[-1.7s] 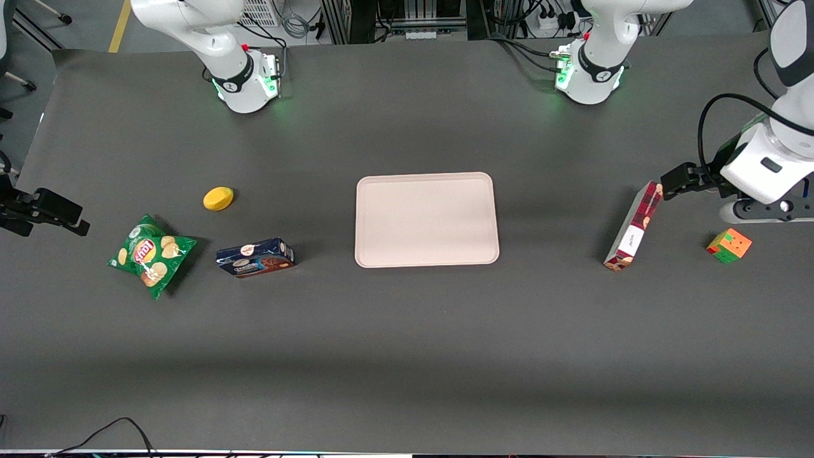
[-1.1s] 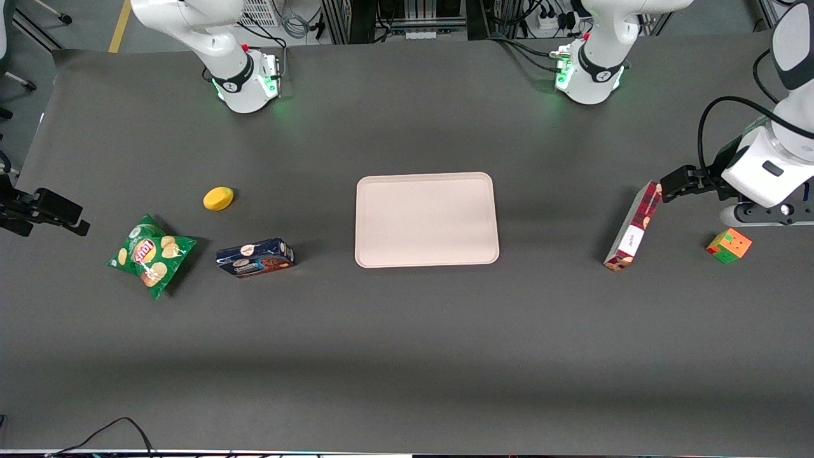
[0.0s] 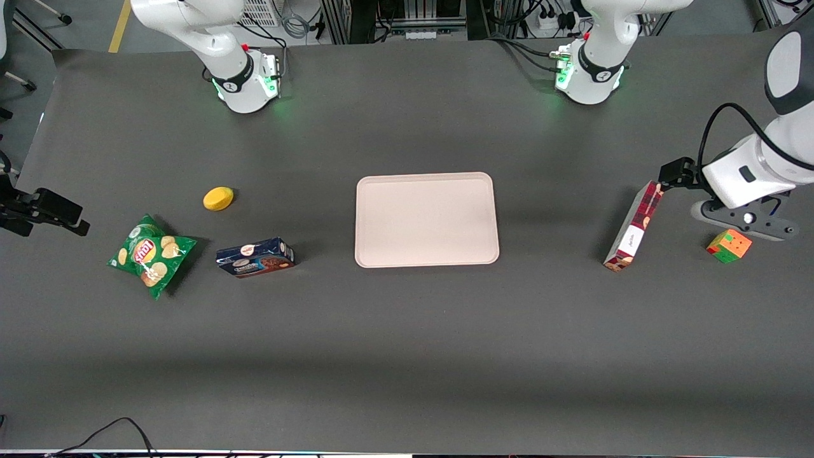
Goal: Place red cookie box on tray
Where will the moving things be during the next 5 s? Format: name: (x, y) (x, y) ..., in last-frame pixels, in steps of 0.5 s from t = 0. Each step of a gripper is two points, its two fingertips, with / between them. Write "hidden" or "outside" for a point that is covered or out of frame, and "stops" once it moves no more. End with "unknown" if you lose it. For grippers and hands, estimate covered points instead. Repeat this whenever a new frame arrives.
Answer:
red cookie box: (633, 226) (633, 226) (633, 226) (633, 226) (633, 226) (633, 226) (633, 226) (636, 230) (664, 236) (676, 198) (674, 157)
right gripper: (716, 215)/(752, 225) (701, 207)/(732, 219) (683, 207)/(712, 220) (655, 210)/(682, 221) (629, 213)/(654, 223) (626, 219)/(649, 229) (627, 221)/(645, 228) (629, 225)/(647, 231) (659, 240)/(678, 248) (671, 205)/(694, 211) (668, 167)/(695, 171)

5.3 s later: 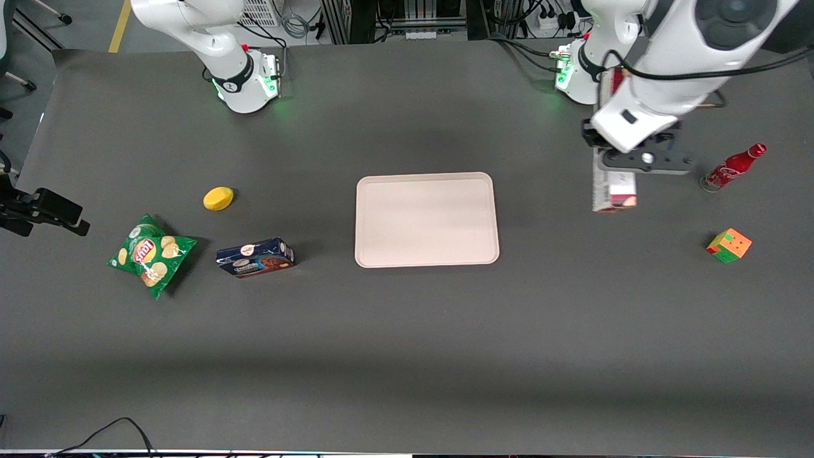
red cookie box: (613, 141) (532, 137) (488, 157) (475, 172) (468, 191) (471, 203) stops
right gripper: (604, 154)/(632, 155) (522, 144)/(547, 143) (480, 160)/(500, 158) (468, 172)/(485, 171) (461, 193)/(477, 191) (463, 206)/(479, 205) (461, 210)/(478, 208) (458, 212)/(481, 210) (463, 214)/(491, 212) (525, 202)/(561, 203) (694, 195)/(738, 199)

